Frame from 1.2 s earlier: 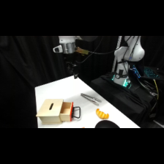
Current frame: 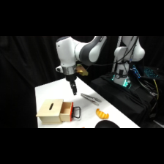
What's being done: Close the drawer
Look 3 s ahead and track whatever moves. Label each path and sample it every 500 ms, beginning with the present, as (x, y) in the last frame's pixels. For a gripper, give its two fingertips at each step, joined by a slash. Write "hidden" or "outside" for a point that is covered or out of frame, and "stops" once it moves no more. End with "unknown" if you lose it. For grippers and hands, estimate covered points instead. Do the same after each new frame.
wooden drawer with red front: (65, 111) (65, 111) (65, 111) (65, 111) (64, 111) (58, 112) (53, 112)
robot gripper: (75, 95)/(76, 93) (74, 102)/(75, 101) (75, 107)/(76, 106) (76, 112)/(76, 111) (75, 114)/(75, 113) (68, 114)/(68, 113) (60, 117)/(60, 115)

